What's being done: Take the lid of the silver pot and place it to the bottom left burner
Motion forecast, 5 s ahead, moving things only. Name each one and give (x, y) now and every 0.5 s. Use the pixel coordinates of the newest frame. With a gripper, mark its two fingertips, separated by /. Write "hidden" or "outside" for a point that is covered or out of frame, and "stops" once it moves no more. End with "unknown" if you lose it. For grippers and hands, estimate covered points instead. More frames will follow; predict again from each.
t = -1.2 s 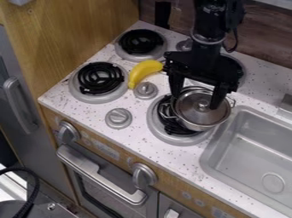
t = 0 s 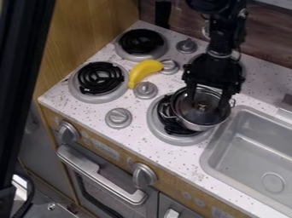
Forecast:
silver pot lid: (202, 108) (200, 109) (198, 110) (197, 111) (197, 111) (197, 111) (195, 109) (171, 96) (134, 76) (99, 63) (95, 73)
black robot gripper: (190, 102)/(221, 110) (182, 102)/(210, 106) (193, 94)/(225, 98) (188, 95)/(222, 100) (179, 105)/(212, 109) (181, 112)/(206, 115) (185, 114)/(200, 116) (163, 101)/(175, 103) (128, 82)/(139, 83) (95, 69)/(105, 68) (91, 79)/(101, 77)

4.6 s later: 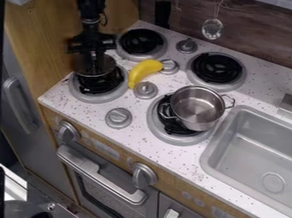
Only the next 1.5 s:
silver pot lid: (94, 65) (95, 74) (96, 77) (96, 78)
black robot gripper: (89, 71)/(99, 70) (91, 80)/(101, 79) (93, 70)/(116, 69) (94, 69)/(125, 72)

